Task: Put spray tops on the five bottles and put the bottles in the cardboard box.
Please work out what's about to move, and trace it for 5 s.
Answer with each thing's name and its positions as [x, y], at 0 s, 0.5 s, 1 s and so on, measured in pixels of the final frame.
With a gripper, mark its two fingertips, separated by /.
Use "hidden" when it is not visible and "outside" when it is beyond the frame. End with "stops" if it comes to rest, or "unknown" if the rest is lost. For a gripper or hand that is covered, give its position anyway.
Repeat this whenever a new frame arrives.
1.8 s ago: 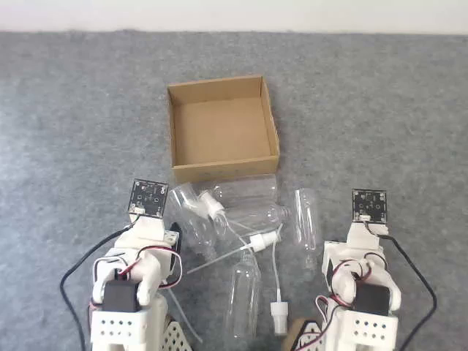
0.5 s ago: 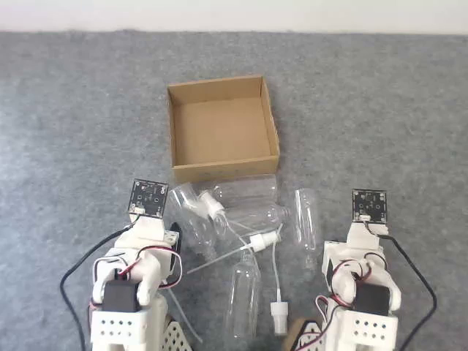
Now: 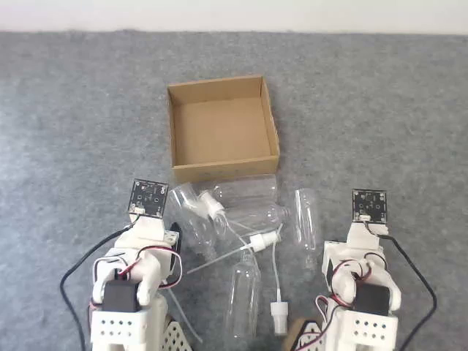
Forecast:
clear plastic bottle: [307, 227] [307, 227] [307, 227] [307, 227] [307, 227] [307, 227] [307, 227] [307, 227] [306, 227] [310, 219] [329, 212]
right gripper: [348, 247]/[361, 248] [348, 247]/[361, 248] [351, 242]/[364, 244] [363, 219]/[375, 222] [376, 199]/[387, 202] [363, 198]/[376, 198] [329, 206]/[348, 204] [300, 212]/[327, 206] [287, 218]/[317, 210] [298, 208]/[322, 204] [319, 201]/[343, 202]

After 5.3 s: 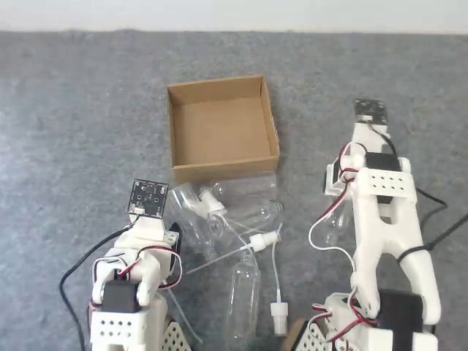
clear plastic bottle: [341, 208] [334, 196] [343, 195] [340, 197] stops
right gripper: [331, 197]/[355, 200] [337, 181]/[351, 200] [352, 182]/[355, 207] [353, 183]/[358, 225] [351, 181]/[360, 235] [346, 182]/[373, 224] [341, 195]/[384, 211] [336, 209]/[379, 197] [328, 216]/[357, 185] [323, 223]/[341, 183] [322, 224]/[334, 183]

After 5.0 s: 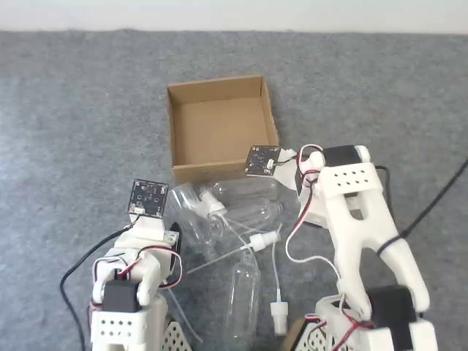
clear plastic bottle: [337, 197] [336, 200] [337, 203] [339, 206] [339, 210] [339, 213] [339, 216] [341, 219] [343, 219] stops
right gripper: [322, 224]/[334, 183] [320, 222]/[328, 185] [323, 226]/[332, 188] [326, 229]/[337, 192] [323, 226]/[342, 196] [319, 223]/[346, 200] [318, 222]/[348, 203] [323, 225]/[346, 204] [327, 225]/[348, 205] [332, 224]/[351, 206] [334, 222]/[353, 206]

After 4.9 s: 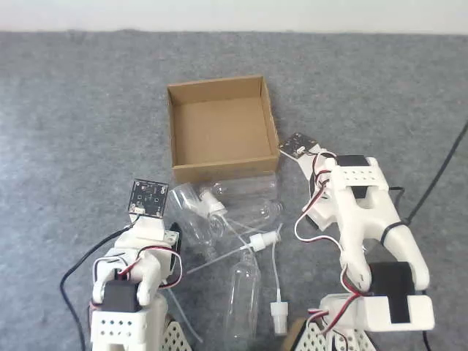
clear plastic bottle: [349, 220] [340, 213] [330, 205] [321, 197] [318, 196] [328, 195] [331, 192] [333, 190] [333, 189] stops
clear plastic bottle: [193, 221] [193, 221] [193, 221] [193, 221] [193, 221] [193, 221] [193, 221] [193, 221] [191, 223] [177, 233] [153, 257]
white spray top with tube: [170, 292] [170, 292] [170, 292] [170, 292] [170, 292] [170, 292] [170, 292] [170, 292] [170, 292] [168, 294] [159, 302]
left gripper: [155, 222]/[175, 223] [155, 222]/[175, 223] [155, 222]/[175, 223] [155, 222]/[175, 223] [155, 222]/[175, 223] [155, 222]/[175, 223] [155, 222]/[175, 223] [155, 222]/[175, 223] [148, 216]/[167, 216] [131, 204]/[150, 203] [134, 210]/[153, 212]
right gripper: [336, 224]/[354, 207] [326, 216]/[348, 203] [316, 208]/[343, 200] [301, 190]/[336, 186] [300, 175]/[335, 175] [309, 174]/[346, 175] [311, 174]/[348, 174] [313, 173]/[349, 173] [313, 173]/[350, 173] [313, 173]/[350, 173] [317, 171]/[353, 172]

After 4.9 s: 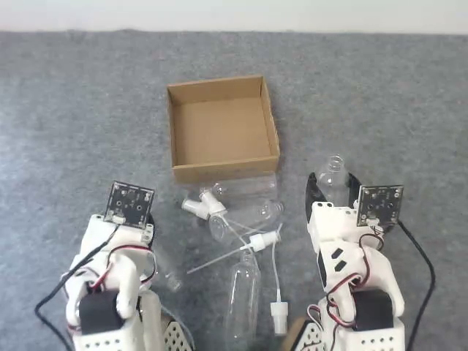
clear plastic bottle: [333, 189] [351, 186] [366, 186] [382, 186] [382, 186] [382, 186] [382, 186] [382, 186] [382, 186] [378, 185] [363, 184]
white spray top with tube: [225, 222] [225, 222] [225, 222] [225, 222] hidden [216, 221] [209, 221] [208, 221] [203, 223] [195, 226] [186, 228]
white spray top with tube: [217, 217] [217, 217] [217, 217] [217, 217] hidden [205, 216] [197, 219] [197, 220] [198, 222] [198, 223] hidden
left gripper: [129, 211]/[148, 212] [153, 208]/[171, 214] [193, 225]/[211, 236] [233, 241]/[251, 258] [237, 232]/[253, 253] [240, 228]/[255, 250] [245, 229]/[257, 248] [250, 233]/[257, 246] [248, 230]/[256, 242] [250, 226]/[260, 237] [247, 209]/[259, 219]
right gripper: [313, 173]/[350, 173] [332, 167]/[369, 171] [349, 166]/[385, 173] [366, 165]/[402, 175] [366, 165]/[402, 175] [366, 165]/[402, 175] [366, 165]/[402, 175] [366, 165]/[402, 175] [366, 165]/[402, 175] [362, 165]/[398, 175] [344, 166]/[380, 171]

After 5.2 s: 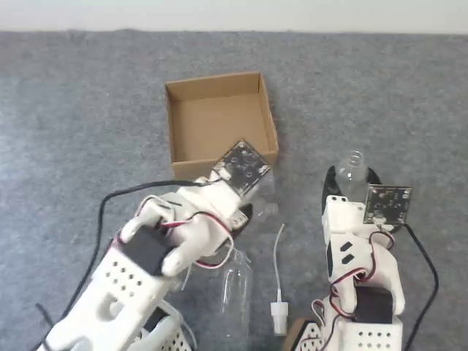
clear plastic bottle: [352, 183] [323, 184] [289, 186] [268, 191] [256, 194] [254, 194] [251, 196] [249, 197] [248, 199] [252, 196] [252, 196]
white spray top with tube: hidden [204, 183] [176, 157] [156, 149] [157, 148] [185, 156] [190, 157] [201, 159] [218, 163] [235, 175] [238, 179]
left gripper: [239, 197]/[252, 205] [201, 166]/[226, 171] [162, 146]/[190, 145] [138, 143]/[169, 139] [136, 145]/[169, 138] [163, 151]/[196, 146] [169, 152]/[202, 148] [180, 152]/[212, 149] [198, 154]/[229, 154] [216, 164]/[244, 166] [220, 167]/[248, 170]
right gripper: [333, 166]/[369, 167] [301, 170]/[336, 165] [265, 178]/[299, 165] [244, 184]/[275, 167] [231, 187]/[261, 167] [229, 188]/[258, 167] [225, 191]/[254, 168] [223, 194]/[251, 169] [221, 197]/[249, 171] [226, 192]/[254, 167] [227, 192]/[255, 167]

